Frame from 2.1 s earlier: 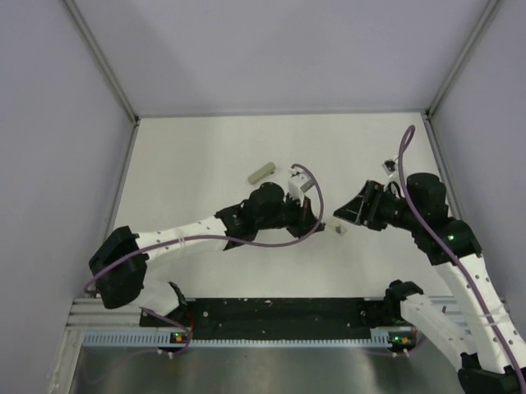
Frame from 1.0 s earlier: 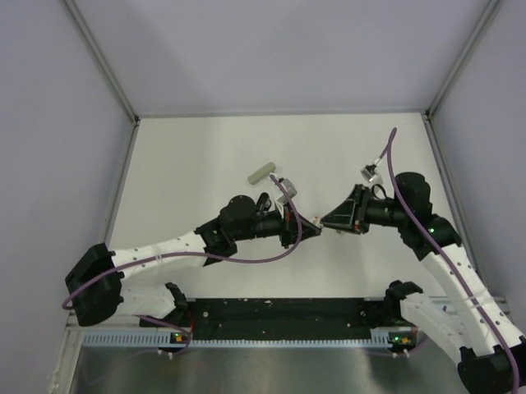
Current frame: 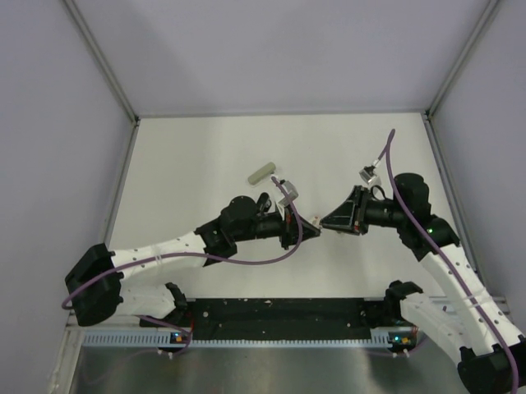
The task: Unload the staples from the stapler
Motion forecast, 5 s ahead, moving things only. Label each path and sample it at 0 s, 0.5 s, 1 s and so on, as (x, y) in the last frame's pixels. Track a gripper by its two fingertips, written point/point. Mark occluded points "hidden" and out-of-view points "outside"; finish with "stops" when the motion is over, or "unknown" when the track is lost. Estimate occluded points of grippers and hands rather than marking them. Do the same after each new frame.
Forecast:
small metal staple strip: (321, 228) (322, 228) (324, 230) (323, 236) hidden (253, 295) (253, 295) (253, 295) hidden hidden hidden
left gripper: (320, 233)/(320, 230) (320, 232)/(320, 229) (322, 233)/(322, 230) (324, 236)/(323, 232) (320, 236)/(320, 232) (287, 232)/(283, 224) (233, 247)/(239, 228) (215, 251)/(222, 231) (200, 255)/(209, 234) (198, 259)/(209, 237) (199, 260)/(209, 239)
right gripper: (320, 221)/(322, 226) (321, 223)/(324, 228) (321, 223)/(325, 229) (321, 225)/(324, 230) (321, 230)/(324, 235) (310, 257)/(318, 261) (279, 273)/(290, 273) (259, 290)/(273, 286) (257, 298)/(271, 298) (255, 300)/(268, 301) (252, 299)/(263, 302)

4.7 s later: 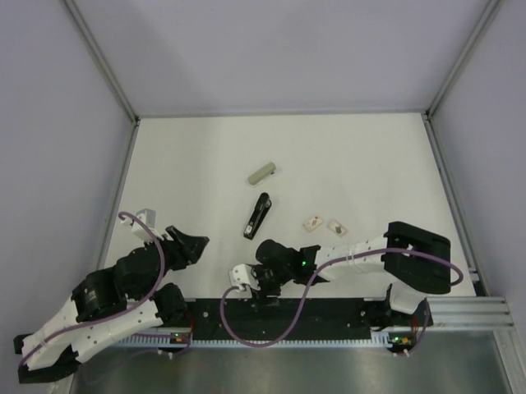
left gripper: (198, 260)/(209, 239) (199, 260)/(210, 239) (200, 260)/(211, 239) (211, 258)/(222, 237) (230, 256)/(241, 236) (240, 257)/(252, 238) (246, 257)/(257, 239) (248, 257)/(260, 239) (250, 257)/(262, 239) (266, 255)/(277, 241) (283, 241)/(290, 231)
right gripper: (254, 300)/(267, 302) (251, 299)/(260, 301) (252, 298)/(256, 300) (256, 272)/(259, 274) (301, 221)/(304, 223) (324, 217)/(328, 219) (334, 225)/(337, 227) (334, 228)/(337, 229) (334, 230)/(338, 232) (337, 225)/(342, 228) (340, 229)/(347, 234)

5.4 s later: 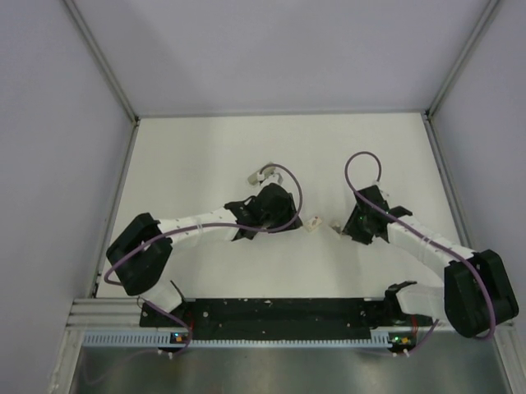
small cardboard staple tray: (338, 227) (338, 228) (339, 229) (341, 227) (339, 214) (336, 214) (331, 215) (327, 217) (328, 224) (330, 230) (328, 233)
right gripper: (343, 232)/(352, 239) (343, 231)/(350, 239) (344, 231)/(349, 238) (344, 228)/(347, 233) (343, 213)/(345, 218) (339, 213)/(341, 218) (333, 213)/(336, 218) (330, 215)/(333, 220) (333, 222)/(336, 227) (335, 228)/(338, 233) (333, 231)/(336, 236)

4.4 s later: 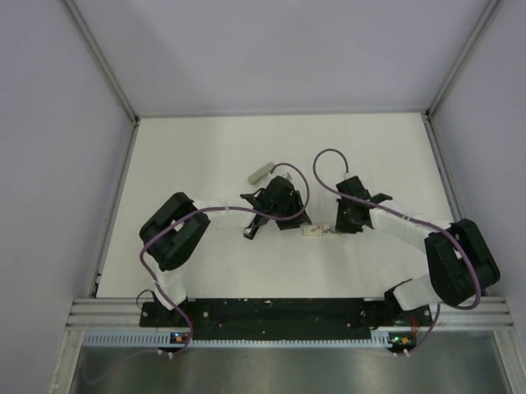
small cardboard staple tray: (330, 229) (328, 233) (326, 234) (327, 233) (328, 233) (327, 232) (324, 232) (321, 232) stops
left gripper: (301, 227)/(311, 223) (300, 230)/(311, 226) (300, 231)/(311, 227) (296, 231)/(305, 226) (291, 229)/(296, 225) (291, 229)/(295, 225) (292, 230)/(297, 226) stops
right gripper: (335, 227)/(338, 232) (334, 231)/(336, 236) (331, 233)/(334, 238) (333, 232)/(335, 237) (333, 231)/(337, 236) (331, 230)/(335, 235) (329, 230)/(332, 235) (326, 230)/(329, 235) (325, 231)/(328, 236) stops

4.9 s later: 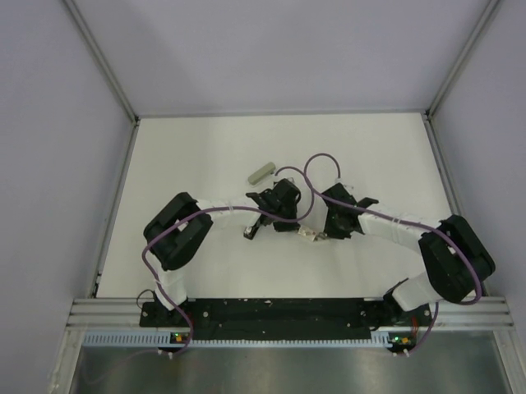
white staple box sleeve: (307, 234) (307, 237) (307, 240) (306, 243) (307, 245) (310, 245) (313, 246) stops
small cardboard staple tray: (321, 236) (321, 238) (321, 241) (321, 244) (321, 244) (321, 244) (320, 245) stops
left gripper: (295, 231)/(300, 227) (294, 234)/(299, 230) (293, 238)/(298, 234) (292, 245)/(297, 241) (293, 250)/(298, 247) (297, 249)/(302, 248) stops
right gripper: (324, 233)/(328, 238) (325, 236)/(329, 241) (325, 239)/(329, 244) (326, 241)/(331, 246) stops

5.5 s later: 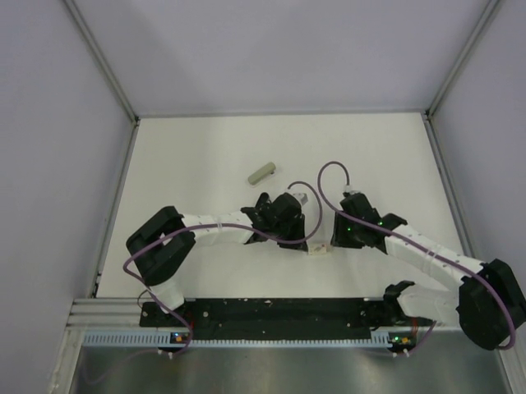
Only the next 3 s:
left gripper: (304, 250)/(308, 249) (300, 250)/(304, 250) (306, 249)/(310, 248) (303, 248)/(307, 246) (300, 246)/(305, 245) (272, 235)/(284, 232) (239, 224)/(261, 219)
right gripper: (330, 242)/(333, 246) (335, 243)/(338, 247) (330, 243)/(332, 247) (330, 236)/(333, 240) (331, 229)/(335, 233) (331, 210)/(342, 214) (330, 194)/(348, 198)

